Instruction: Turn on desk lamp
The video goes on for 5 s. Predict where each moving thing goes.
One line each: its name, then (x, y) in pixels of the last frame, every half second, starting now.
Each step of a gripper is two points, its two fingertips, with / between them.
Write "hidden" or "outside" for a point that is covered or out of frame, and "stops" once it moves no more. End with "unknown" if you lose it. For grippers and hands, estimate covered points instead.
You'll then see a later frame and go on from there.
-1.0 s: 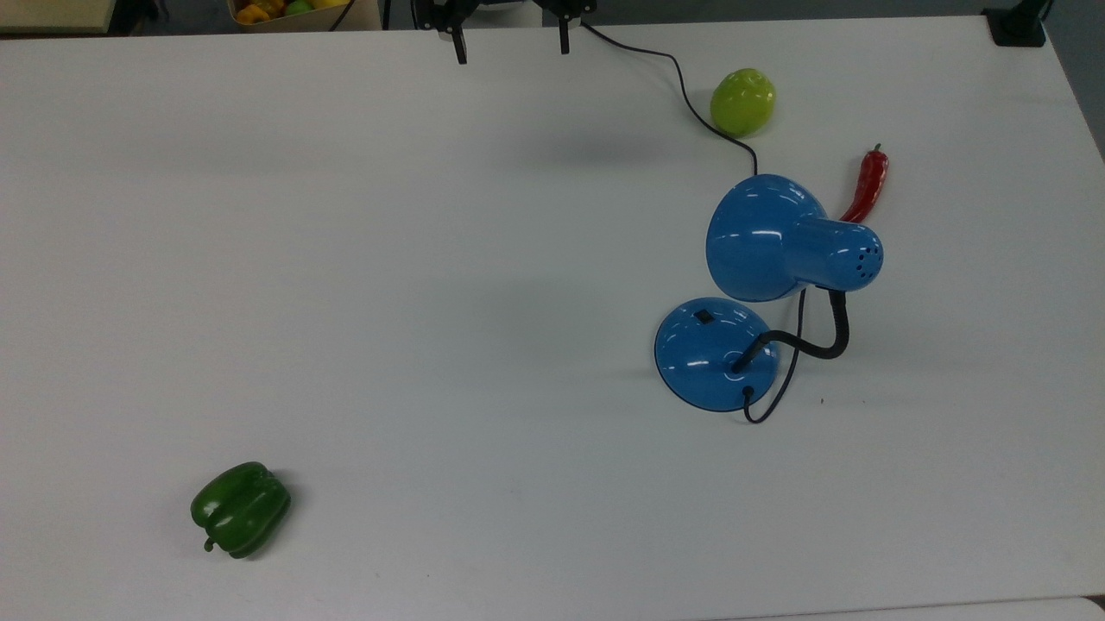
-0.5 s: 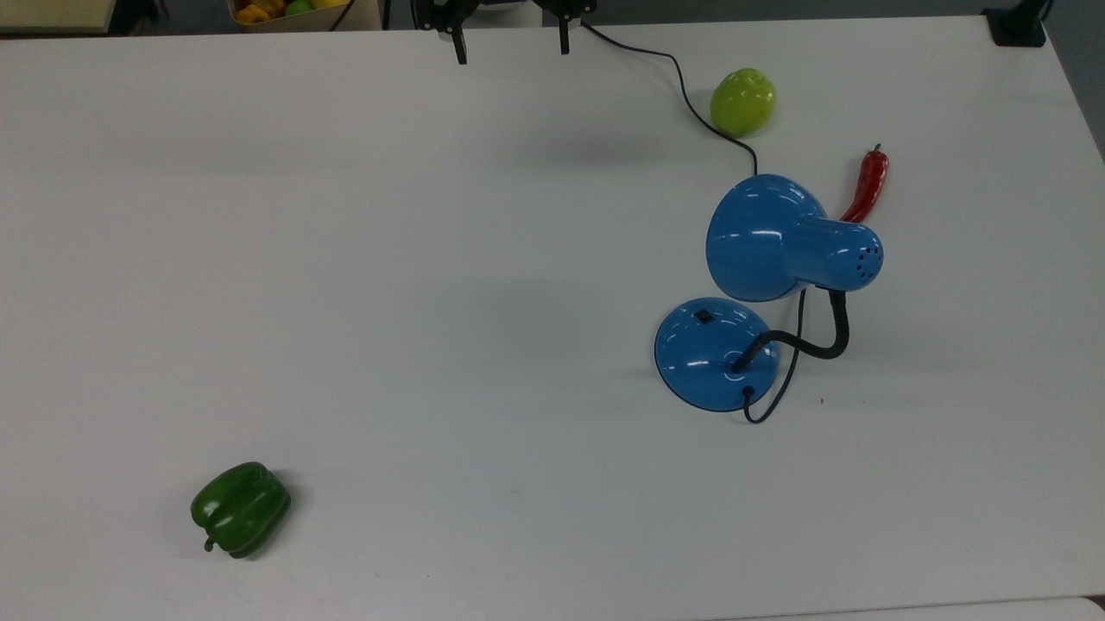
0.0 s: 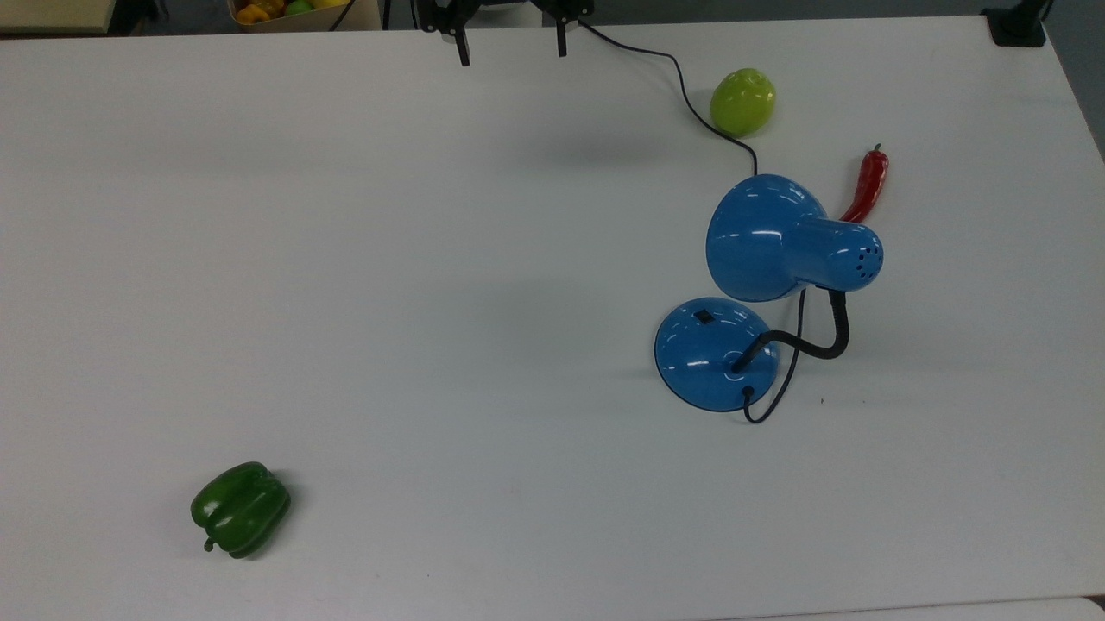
gripper: (472, 58)/(558, 51) (492, 64)/(540, 60) (520, 67)/(521, 66) (537, 106)/(537, 106) (578, 171)/(579, 171) (607, 208)/(608, 207) (637, 245)/(638, 245) (673, 272)/(674, 272) (691, 298)/(691, 298) (699, 312)/(700, 312) (709, 318)/(709, 318)

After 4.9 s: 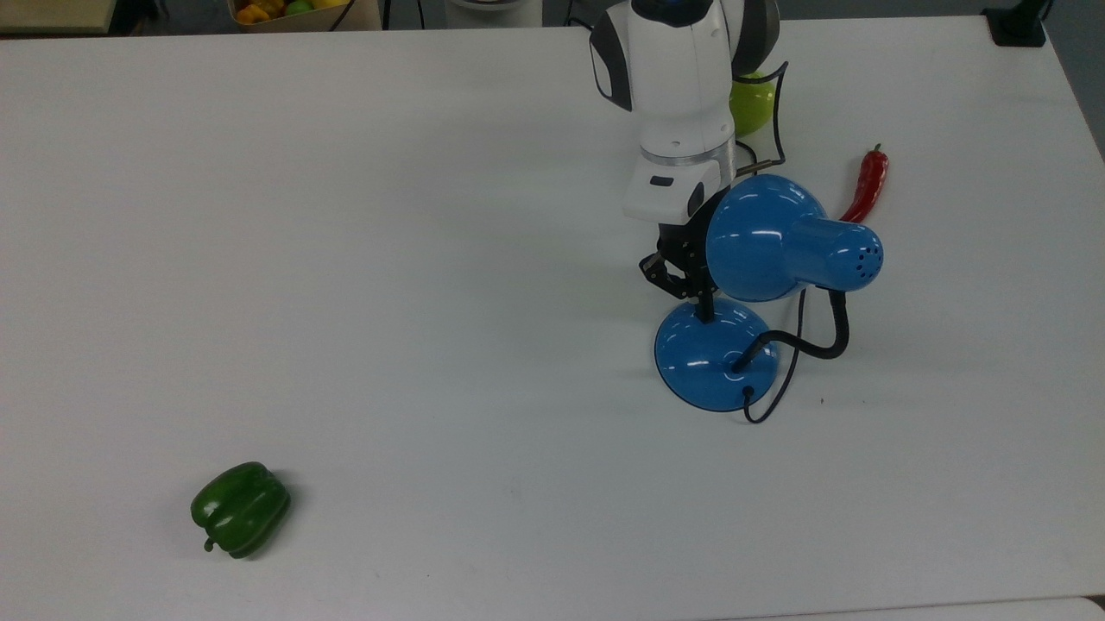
gripper: (705, 317)/(706, 317) (710, 318)/(710, 318) (709, 320)/(710, 319) (712, 323)/(712, 323) (712, 323)/(712, 323) (712, 324)/(712, 324) (713, 327)/(714, 327) (712, 324)/(713, 324) (686, 275)/(686, 275) (612, 185)/(645, 177) (532, 89)/(614, 83)

